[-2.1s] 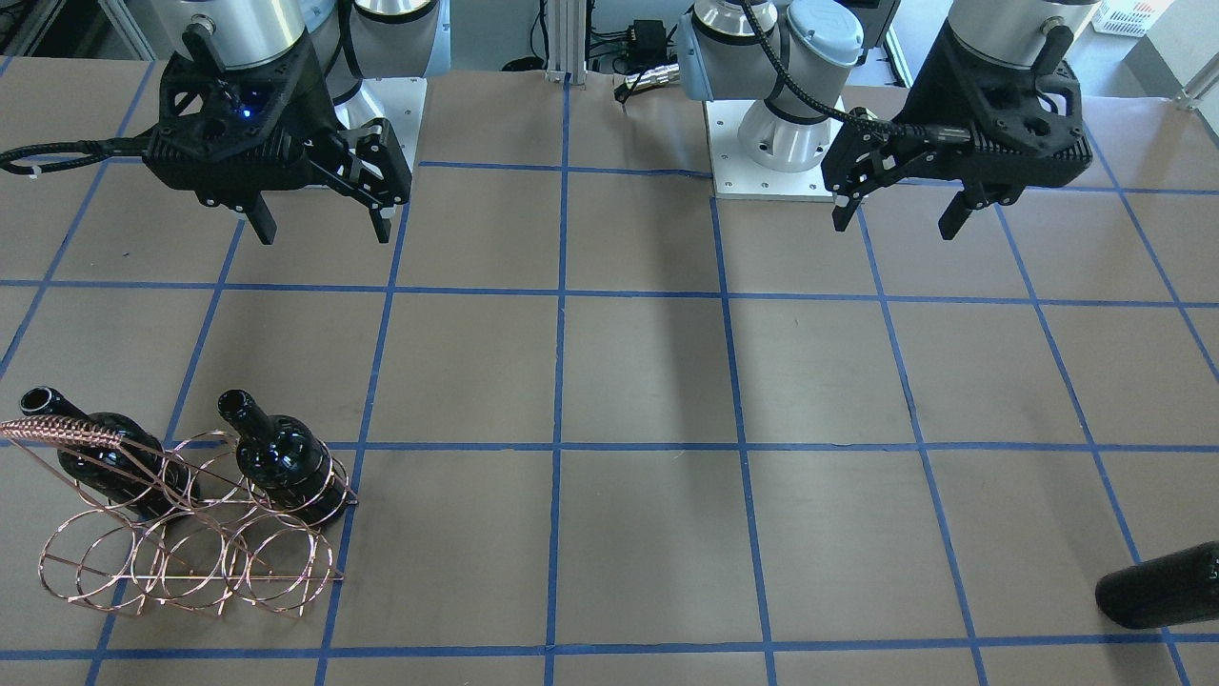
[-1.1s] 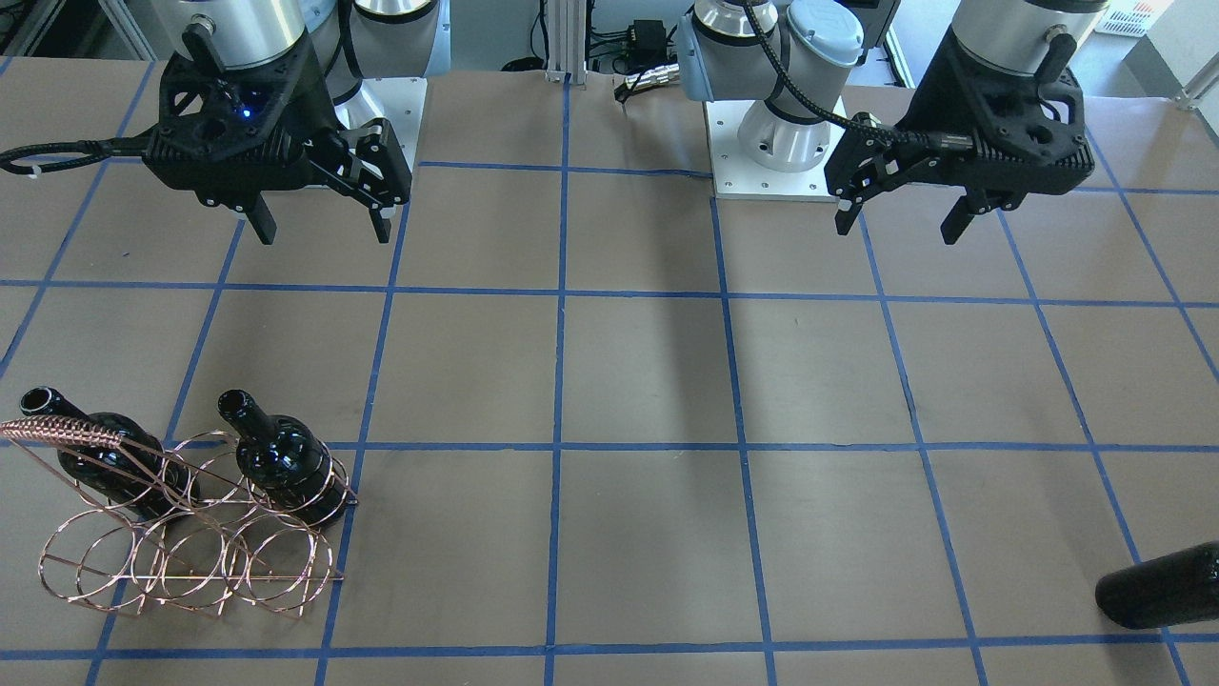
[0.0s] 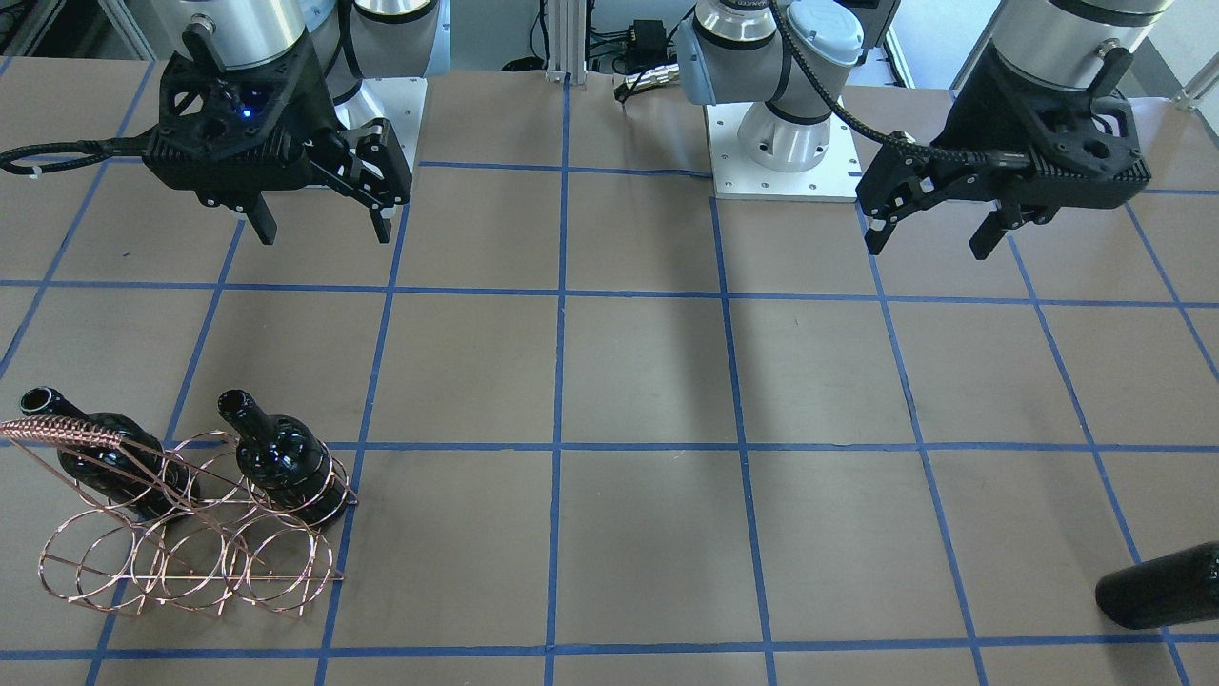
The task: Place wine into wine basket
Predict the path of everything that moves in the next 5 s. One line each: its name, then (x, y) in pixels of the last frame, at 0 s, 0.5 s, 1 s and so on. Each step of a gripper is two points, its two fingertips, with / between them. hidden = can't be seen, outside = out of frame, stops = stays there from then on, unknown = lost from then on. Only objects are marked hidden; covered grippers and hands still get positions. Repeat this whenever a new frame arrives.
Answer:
dark wine bottle: (1181, 583) (1181, 583) (1181, 583) (1181, 583) (1181, 583) (1181, 583) (1181, 583) (1181, 583) (1181, 583) (1175, 578) (1151, 558)
robot's left gripper: (969, 253)/(873, 249) (1057, 283)/(962, 285) outside/(1128, 366) outside outside outside outside outside outside outside outside

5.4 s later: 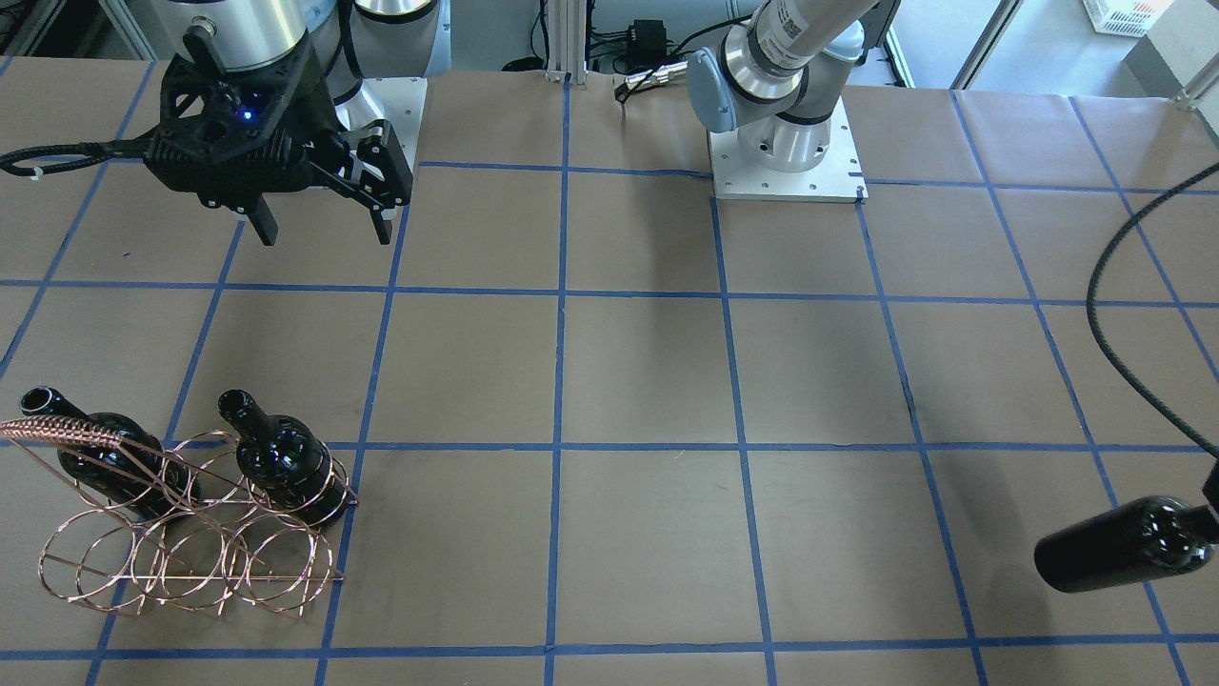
dark wine bottle: (1133, 543) (970, 469) (838, 414) (777, 405) (716, 396) (666, 389) stops
robot's left gripper: outside/(1208, 534) (1065, 450)/(1032, 448) (874, 381)/(842, 380) (739, 365)/(708, 364) (704, 358)/(674, 356) (697, 365)/(668, 364) (693, 368)/(665, 366) (693, 368)/(664, 367) (705, 363)/(643, 361) (726, 328)/(637, 324) (833, 279)/(735, 283)

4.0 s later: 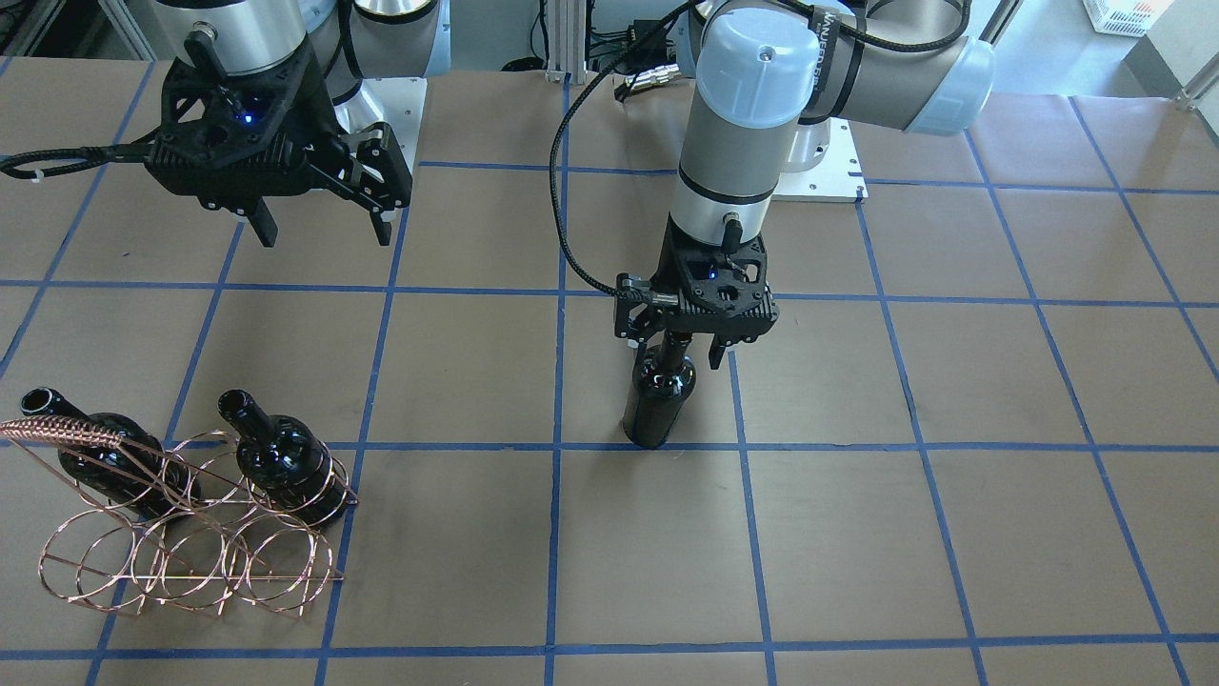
dark wine bottle: (657, 389) (657, 389) (657, 389) (657, 389) (657, 389) (657, 389) (657, 389) (657, 389) (657, 389) (647, 384) (618, 378)
robot's left gripper: (703, 364)/(647, 362) (721, 334)/(634, 331) (821, 280)/(722, 283) (944, 273)/(847, 282) (972, 271)/(881, 279) (967, 259)/(878, 267) (969, 259)/(879, 263) (967, 263)/(876, 264) stops
robot's right gripper: (383, 238)/(276, 238) (383, 238)/(277, 237) (392, 245)/(286, 245) (473, 282)/(370, 282) (619, 319)/(521, 314) (720, 361)/(626, 365) (729, 359)/(648, 380) (706, 344)/(639, 363) (689, 345)/(649, 357) (683, 347)/(656, 356) (644, 333)/(615, 341)

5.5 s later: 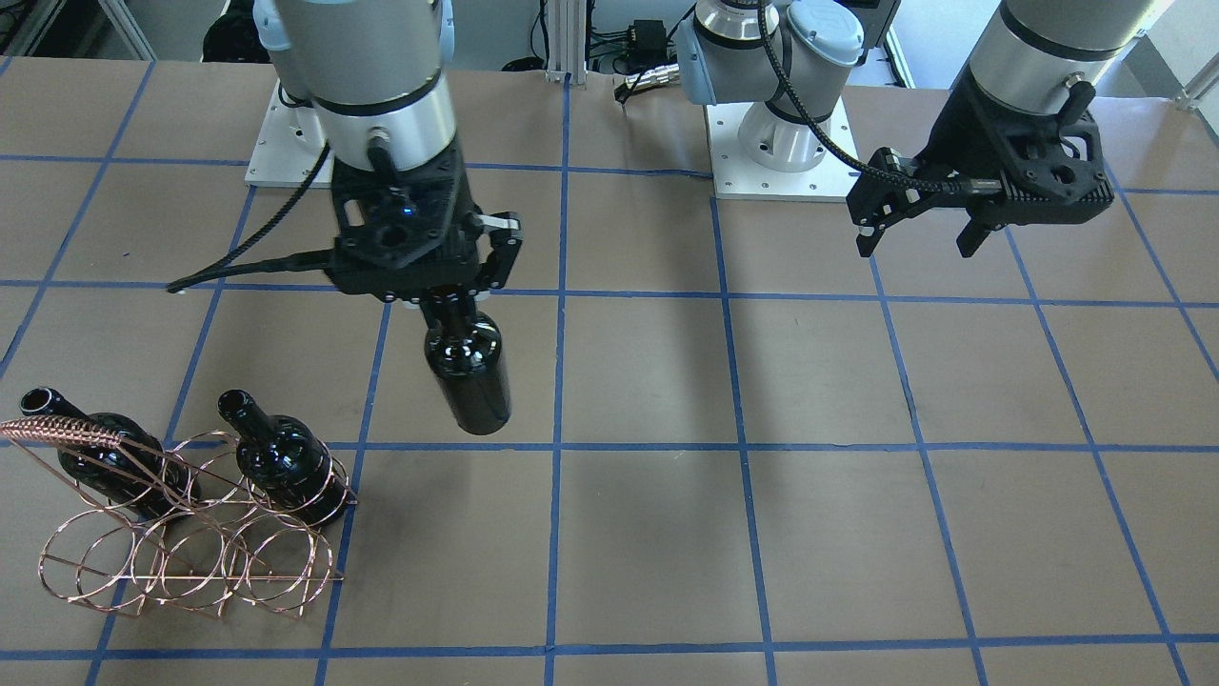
dark wine bottle: (467, 366) (308, 344) (193, 343) (176, 387) (158, 430) (159, 445) (167, 450) (180, 456) stops
robot's left gripper: (955, 251)/(864, 252) (888, 240)/(796, 240) (868, 236)/(775, 233) stops
robot's right gripper: (476, 314)/(440, 318) (275, 284)/(236, 288) (131, 281)/(90, 285) (79, 348)/(36, 353) (87, 384)/(45, 390) (89, 393)/(48, 399) (114, 410)/(75, 415) (133, 426)/(95, 430) (146, 395)/(55, 404) (199, 271)/(90, 274) (340, 213)/(234, 210)

